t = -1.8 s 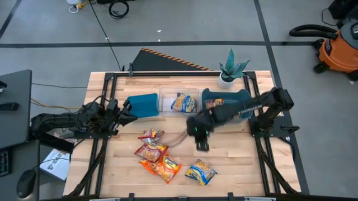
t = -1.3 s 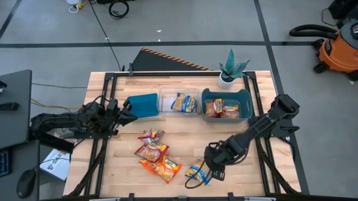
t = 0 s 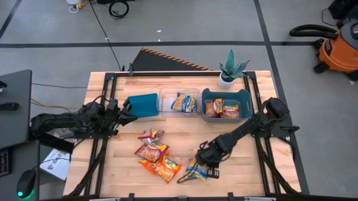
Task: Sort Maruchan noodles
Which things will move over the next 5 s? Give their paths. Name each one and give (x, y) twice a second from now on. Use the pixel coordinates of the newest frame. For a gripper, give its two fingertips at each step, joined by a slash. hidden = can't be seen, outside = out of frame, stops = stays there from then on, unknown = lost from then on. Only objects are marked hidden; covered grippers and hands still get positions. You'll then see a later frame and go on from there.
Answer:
blue noodle packet: (197, 170) (197, 166) (197, 165) (197, 165) (197, 166) (197, 165) (197, 161) (190, 150) (176, 128) (170, 103) (168, 96)
robot's right gripper: (211, 168)/(211, 168) (200, 144)/(200, 144) (201, 149)/(200, 146) (203, 154)/(202, 149) (207, 149)/(206, 143) (201, 155)/(199, 150) (200, 153)/(200, 153) (192, 141)/(192, 141) (176, 126)/(176, 126) (169, 90)/(169, 90) (172, 91)/(172, 91)

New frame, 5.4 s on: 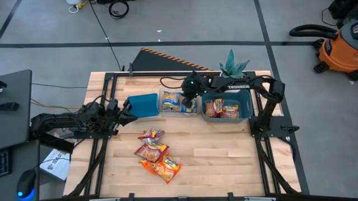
robot's left gripper: (137, 118)/(137, 119) (137, 118)/(137, 119) (137, 118)/(137, 119) (137, 114)/(137, 115) (133, 90)/(133, 91) (142, 98)/(142, 98) (146, 123)/(147, 128) (147, 135)/(148, 139) (148, 133)/(149, 140) (150, 133)/(151, 138) (155, 134)/(156, 134)
robot's right gripper: (181, 96)/(181, 95) (187, 94)/(187, 93) (195, 100)/(195, 99) (207, 98)/(207, 97) (213, 96)/(213, 96) (219, 90)/(219, 89) (219, 95)/(219, 95) (222, 96)/(223, 96) (222, 94)/(222, 93) stops

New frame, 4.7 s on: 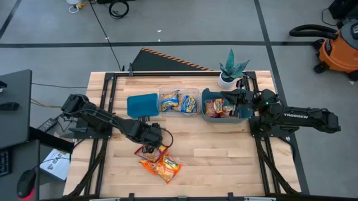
dark red noodle packet: hidden (174, 128) (182, 125) (192, 111) (198, 88) (209, 88) (218, 100) (217, 107) (216, 110) stops
robot's left gripper: (152, 133)/(152, 135) (161, 132)/(161, 132) (181, 115)/(181, 116) (192, 103)/(192, 103) (195, 80)/(195, 80) (204, 76)/(204, 76) (219, 90)/(219, 90) (218, 102)/(217, 106) (217, 103)/(215, 108) (177, 127)/(176, 132) (165, 137)/(166, 142)
robot's right gripper: (221, 92)/(221, 92) (221, 92)/(221, 92) (215, 101)/(215, 100) (222, 93)/(222, 93) (230, 84)/(231, 84) (237, 73)/(237, 73) (243, 63)/(243, 63) (240, 69)/(240, 68) (235, 73)/(235, 73) (230, 91)/(230, 91) (224, 99)/(224, 99)

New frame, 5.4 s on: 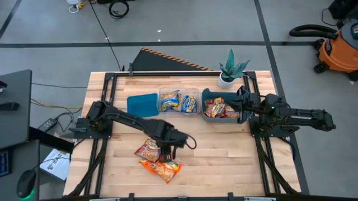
dark red noodle packet: (152, 151) (152, 151) (151, 151) (150, 150) (170, 138) (201, 116) (211, 103) stops
robot's left gripper: (166, 145)/(166, 150) (167, 141)/(168, 147) (168, 145)/(169, 150) (165, 146)/(165, 149) (178, 136)/(178, 136) (208, 116)/(208, 116) (216, 87)/(216, 87) (215, 89)/(215, 89) (216, 99)/(216, 99) (221, 109)/(218, 115) (203, 105)/(202, 110)
robot's right gripper: (225, 101)/(225, 100) (225, 102)/(225, 101) (224, 102)/(224, 101) (224, 102)/(224, 101) (224, 102)/(224, 101) (223, 112)/(223, 111) (224, 110)/(224, 109) (228, 105)/(228, 105) (228, 108)/(228, 107) (227, 110)/(227, 110) (226, 116)/(226, 116)

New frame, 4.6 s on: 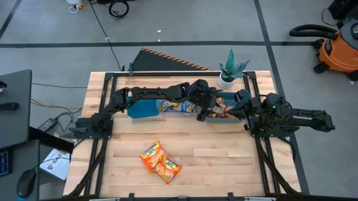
orange noodle packet: (167, 169) (167, 169) (167, 169) (167, 169) (167, 169) (167, 169) (167, 169) (167, 169) (164, 159) (154, 135) (151, 115)
robot's left gripper: (221, 107)/(218, 113) (197, 110)/(196, 115) (167, 136)/(168, 141) (157, 147)/(157, 151) (162, 160)/(163, 165) (150, 169)/(152, 175) (152, 170)/(154, 175) (154, 170)/(154, 173) (159, 156)/(159, 156) (153, 118)/(153, 118) (147, 85)/(147, 85)

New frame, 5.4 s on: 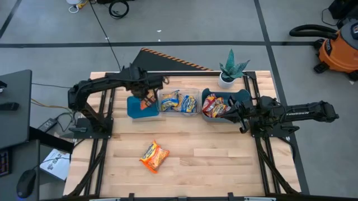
orange noodle packet: (154, 157) (154, 157) (154, 157) (154, 157) (154, 157) (154, 157) (153, 157) (152, 156) (150, 149) (145, 134) (142, 125)
robot's left gripper: (142, 95)/(142, 95) (144, 103)/(144, 103) (138, 104)/(140, 106) (141, 103)/(144, 108) (155, 136)/(158, 142) (167, 147)/(169, 153) (168, 150)/(167, 156) (167, 150)/(167, 153) (165, 147)/(165, 148) (152, 128)/(152, 129) (146, 104)/(146, 104)

